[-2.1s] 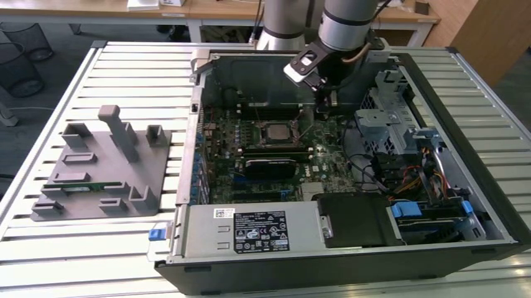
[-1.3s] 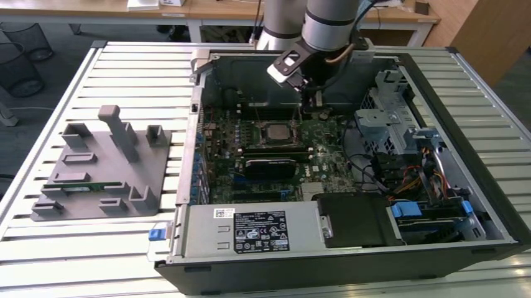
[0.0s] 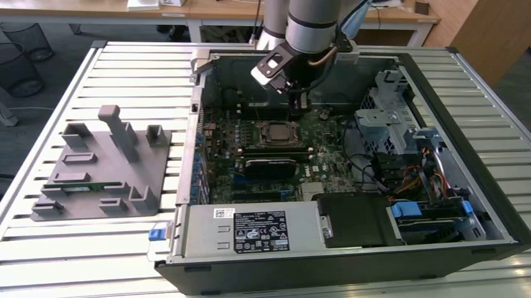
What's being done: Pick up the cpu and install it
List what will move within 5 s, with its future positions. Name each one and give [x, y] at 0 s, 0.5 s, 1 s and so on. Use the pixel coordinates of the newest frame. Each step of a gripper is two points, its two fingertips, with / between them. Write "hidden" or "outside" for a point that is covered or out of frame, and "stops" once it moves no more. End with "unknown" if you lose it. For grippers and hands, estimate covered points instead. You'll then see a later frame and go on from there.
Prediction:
thin metal socket lever: [292, 127] [289, 129] [287, 130] [285, 132] [283, 133] [281, 135] [280, 137] stops
gripper: [292, 128]/[292, 127] [286, 129]/[286, 129] [281, 130]/[281, 130] [278, 131]/[278, 131] [275, 133]/[275, 133] [271, 135]/[271, 135] stops

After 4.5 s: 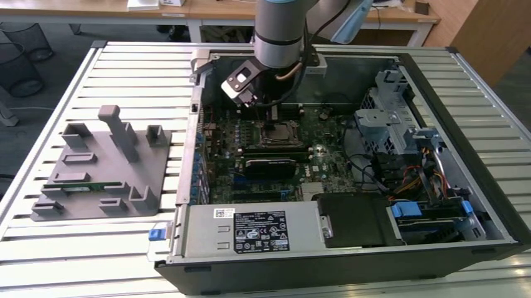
gripper: [269, 137]/[269, 137] [272, 138]/[272, 138] [276, 138]/[276, 138] [281, 138]/[281, 137] [282, 138]/[282, 137] [282, 137]/[282, 137] [283, 135]/[283, 134] [284, 131]/[284, 131] [285, 126]/[284, 126] [285, 121]/[285, 121] [286, 115]/[286, 115]

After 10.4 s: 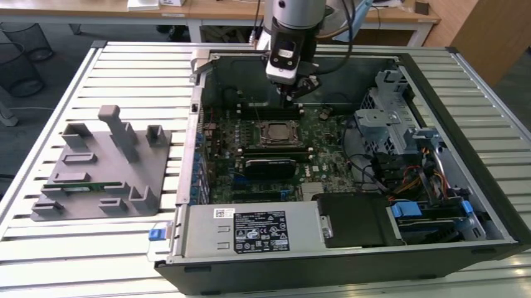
gripper: [285, 115]/[284, 115] [284, 115]/[284, 115] [284, 115]/[284, 115] [284, 115]/[284, 115] [284, 115]/[284, 115] [284, 115]/[284, 115] [284, 115]/[283, 115] [283, 116]/[283, 116] [275, 116]/[275, 116] [269, 117]/[268, 117] [268, 118]/[268, 118]

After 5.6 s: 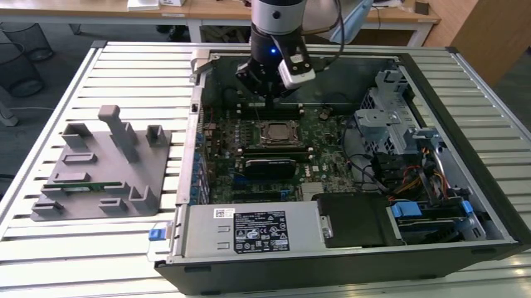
gripper: [268, 118]/[268, 118] [268, 119]/[268, 119] [268, 120]/[267, 120] [262, 120]/[261, 120] [252, 121]/[252, 121] [250, 118]/[250, 118] [249, 116]/[248, 116] [248, 115]/[248, 115] [248, 114]/[248, 114] [251, 113]/[250, 113] [256, 113]/[255, 113]

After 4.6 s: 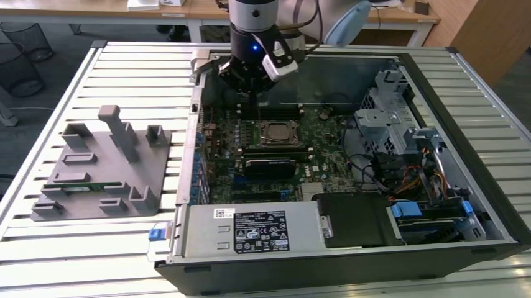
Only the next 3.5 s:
hooked metal socket lever: [259, 111] [261, 110] [266, 112] [274, 115] stops
gripper: [252, 113]/[251, 113] [256, 113]/[255, 113] [260, 113]/[260, 113] [263, 112]/[263, 112] [264, 112]/[263, 112] [268, 114]/[267, 114] [270, 117]/[269, 117] [273, 119]/[273, 119]

